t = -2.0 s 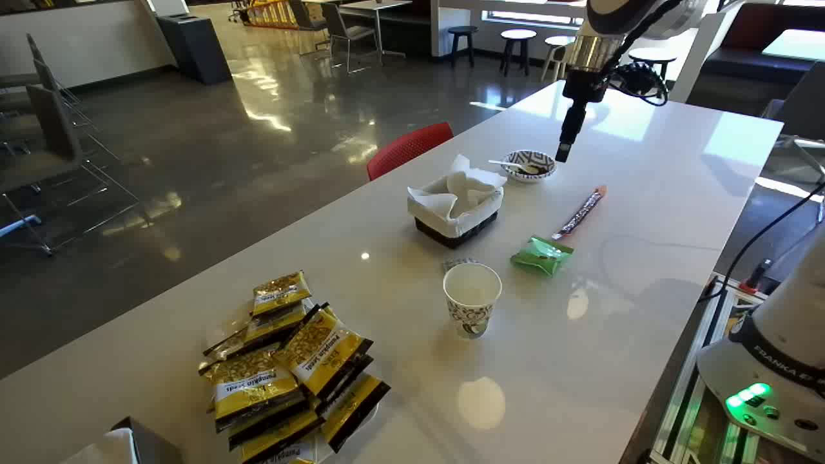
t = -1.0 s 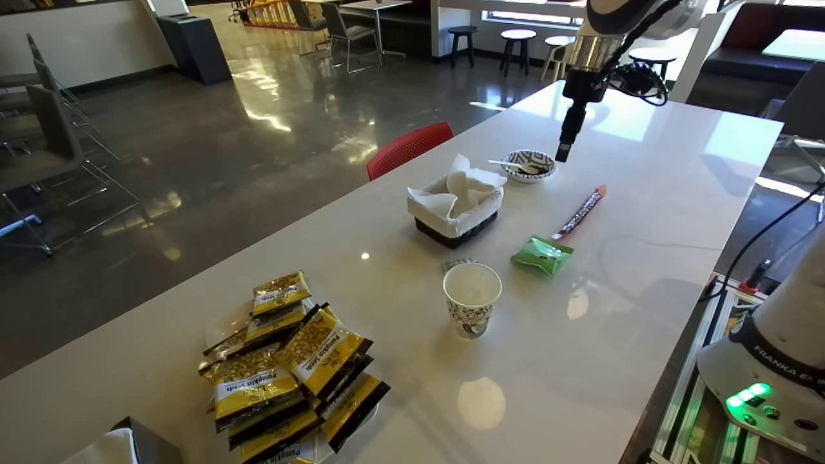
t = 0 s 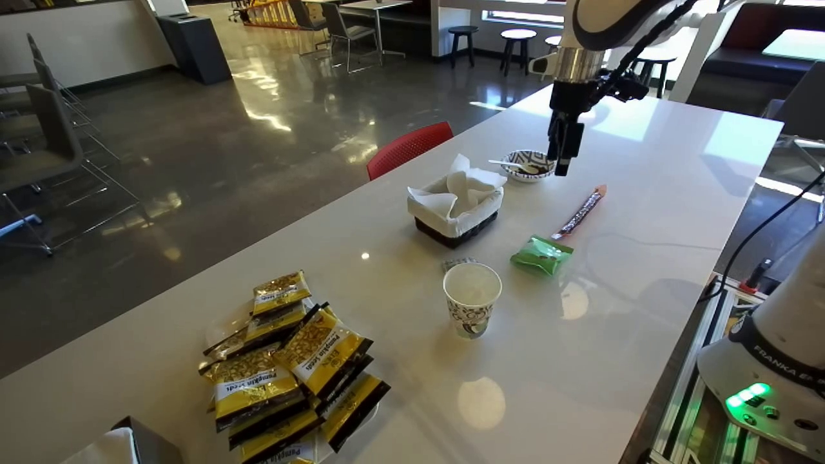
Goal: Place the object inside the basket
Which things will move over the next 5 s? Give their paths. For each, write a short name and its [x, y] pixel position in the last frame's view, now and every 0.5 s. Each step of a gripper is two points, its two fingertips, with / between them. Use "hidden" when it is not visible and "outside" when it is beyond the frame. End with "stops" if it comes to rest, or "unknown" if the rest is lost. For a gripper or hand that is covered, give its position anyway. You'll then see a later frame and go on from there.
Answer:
gripper: [552, 160]/[561, 175] [562, 177]/[586, 195] [566, 176]/[595, 194] [552, 195]/[587, 213] [547, 188]/[583, 208] [556, 207]/[596, 223] [559, 214]/[598, 229] [554, 216]/[590, 231] [553, 224]/[579, 236] [557, 230]/[564, 233] [554, 222]/[560, 225]

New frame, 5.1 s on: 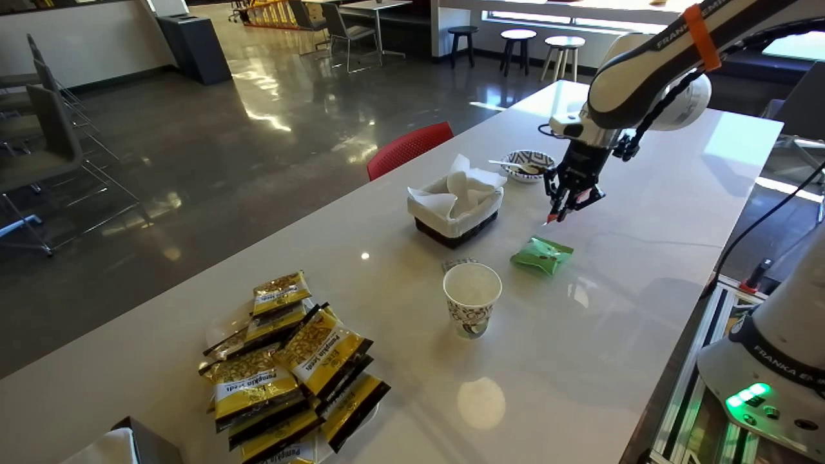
long orange snack stick packet: [567, 206] [578, 170] [574, 153] [569, 137] [558, 120] [507, 95] [467, 110] [455, 136] [453, 142] [455, 156] [458, 164]
gripper: [553, 217]/[559, 221] [555, 176]/[560, 180] [547, 129]/[551, 132] [548, 107]/[550, 109] [537, 96]/[538, 98] [491, 58]/[490, 57] [456, 74]/[454, 71] [450, 99]/[448, 96] [440, 108]/[438, 104] [443, 122]/[441, 119] [451, 132]/[449, 129]

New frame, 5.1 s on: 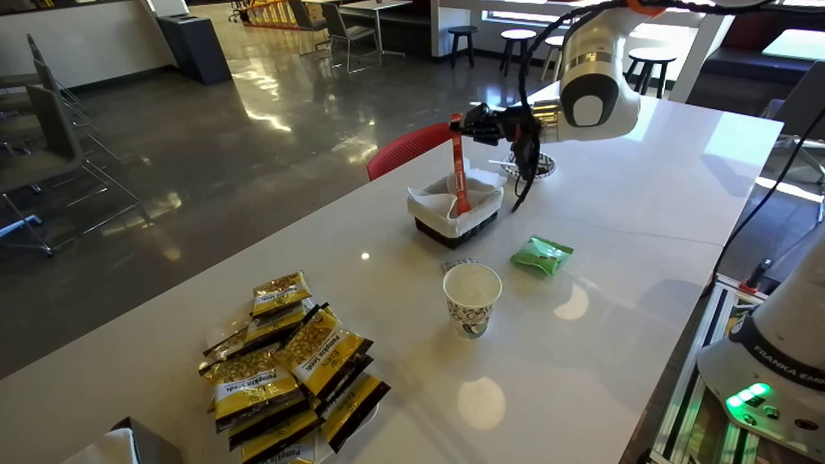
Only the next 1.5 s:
long orange snack stick packet: [459, 165] [449, 178] stops
gripper: [452, 132]/[450, 129] [452, 136]/[448, 130] [457, 142]/[446, 127] [474, 113]/[459, 100]

